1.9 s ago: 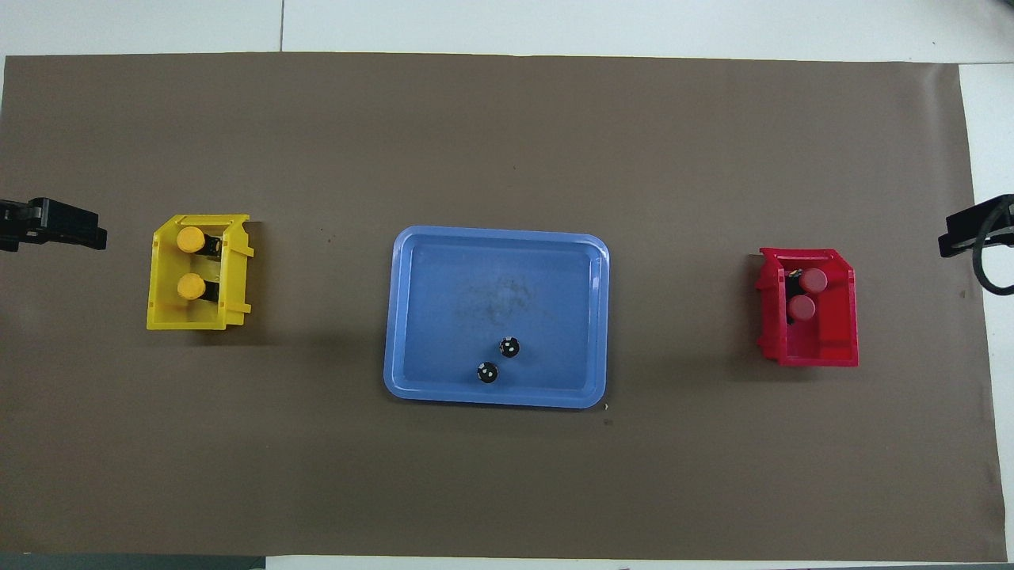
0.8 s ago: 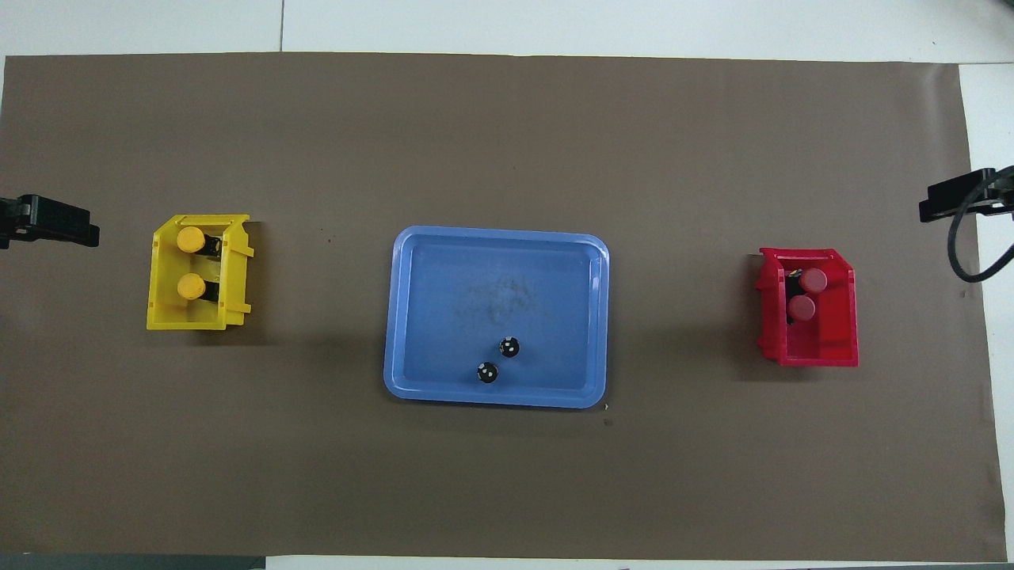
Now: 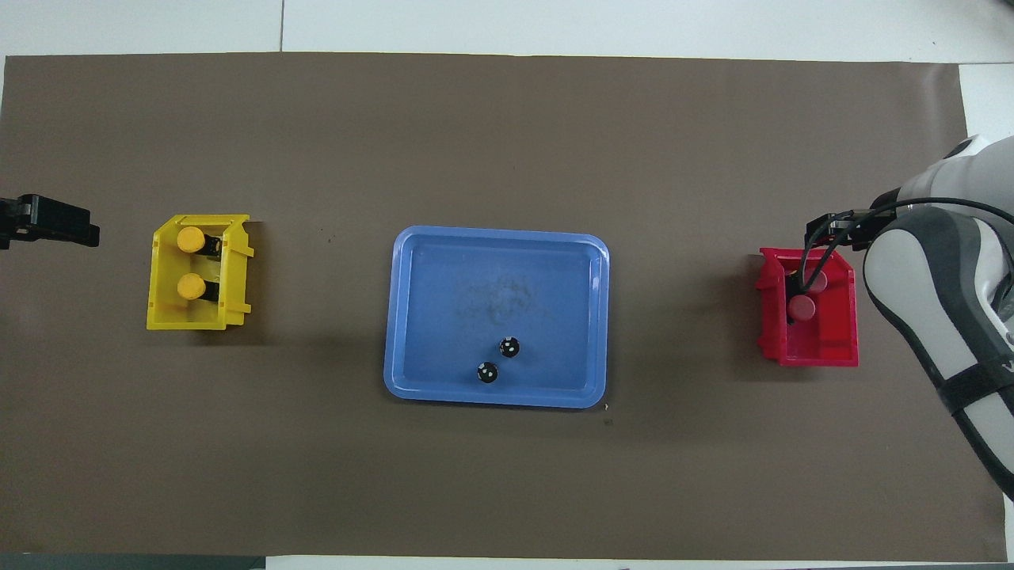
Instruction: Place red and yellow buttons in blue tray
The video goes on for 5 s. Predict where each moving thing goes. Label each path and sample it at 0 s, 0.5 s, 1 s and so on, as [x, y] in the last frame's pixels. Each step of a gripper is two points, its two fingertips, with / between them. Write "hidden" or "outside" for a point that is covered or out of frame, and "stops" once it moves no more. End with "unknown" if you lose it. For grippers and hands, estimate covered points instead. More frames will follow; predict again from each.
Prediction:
red push button: [808, 280] [808, 280] [808, 280] [808, 280] [808, 280] hidden hidden hidden hidden hidden [531, 271]
robot's left gripper: [87, 234]/[2, 238] [87, 233]/[2, 240] [113, 238]/[33, 245] [175, 241]/[104, 245] [200, 223]/[138, 226] [197, 222]/[136, 226] [193, 215]/[131, 219] [198, 208]/[144, 212] [200, 213]/[155, 217] [213, 216]/[168, 220] [212, 225]/[168, 229]
robot's right gripper: [855, 243]/[810, 241] [832, 258]/[794, 257] [831, 262]/[793, 262] [829, 268]/[794, 270] [828, 275]/[795, 277] [822, 277]/[797, 278] [869, 233]/[839, 238] [668, 219]/[637, 218] [543, 255]/[517, 252] [548, 267]/[519, 264] [607, 226]/[558, 223]

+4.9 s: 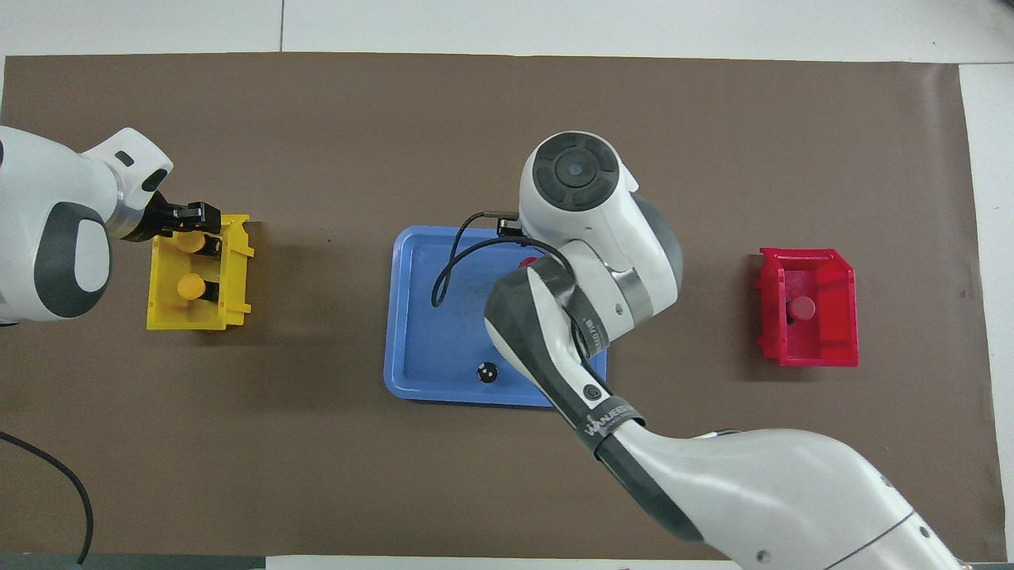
red push button: [800, 307] hidden [800, 307] hidden [800, 307] [800, 307] [800, 307] [800, 307] [802, 307] [813, 303] [824, 300]
yellow push button: [198, 242] [198, 244] [205, 211] [374, 243] [447, 269] [461, 274] [462, 274] stops
robot's left gripper: [212, 224]/[168, 228] [202, 229]/[178, 231] [196, 189]/[168, 193] [383, 223]/[356, 229] [457, 251]/[431, 255] [468, 257]/[444, 260] [463, 255]/[440, 259] [472, 258]/[448, 261] [480, 263]/[445, 268] [430, 230]/[377, 239] [269, 201]/[202, 209]
robot's right gripper: [574, 245]/[528, 240] [781, 214]/[726, 221] [839, 247]/[798, 274] [816, 258]/[788, 296] [830, 266]/[813, 309] [818, 273]/[808, 319] [815, 285]/[805, 330] [811, 291]/[802, 335] [808, 297]/[801, 332] [807, 300]/[802, 325] [834, 293]/[828, 318]

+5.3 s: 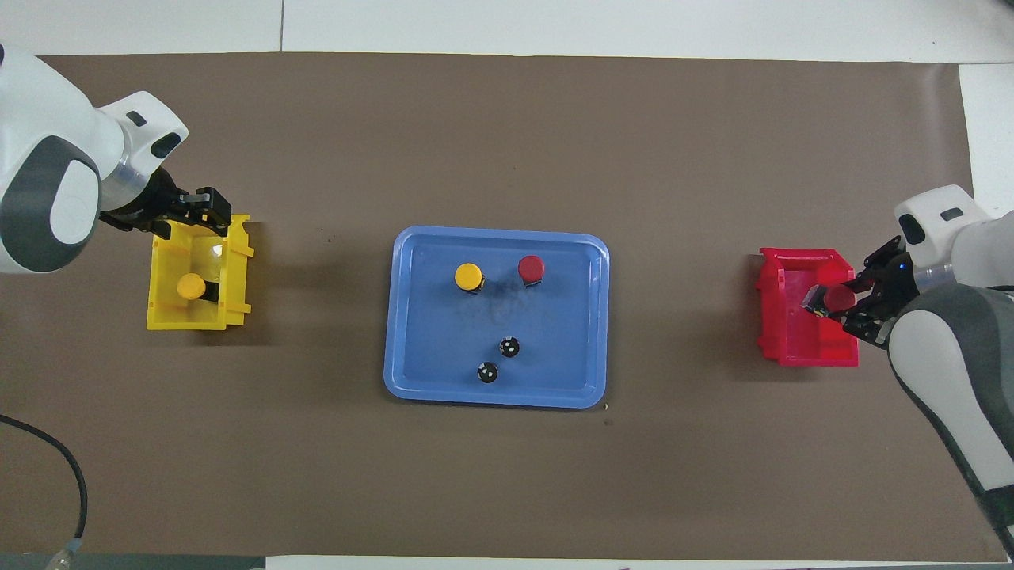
red push button: [830, 298] [764, 273] [651, 253] hidden hidden hidden hidden [572, 272] stops
yellow push button: [197, 288] [197, 288] [197, 288] [197, 288] [190, 282] [237, 270] [390, 282] [427, 286] [429, 274] [427, 266] [426, 263]
robot's left gripper: [221, 227]/[166, 231] [199, 263]/[151, 264] [206, 281]/[161, 282] [208, 278]/[166, 279] [199, 280]/[173, 280] [219, 244]/[190, 244] [415, 282]/[388, 287] [432, 279]/[406, 283] [437, 260]/[412, 265] [438, 256]/[404, 263] [396, 242]/[342, 252]
robot's right gripper: [848, 289]/[839, 314] [793, 265]/[773, 288] [667, 255]/[640, 265] [615, 264]/[588, 265] [601, 268]/[574, 268] [593, 272]/[568, 273] [590, 272]/[565, 272] [595, 273]/[559, 273] [601, 270]/[562, 271] [699, 233]/[637, 231] [859, 219]/[780, 208]

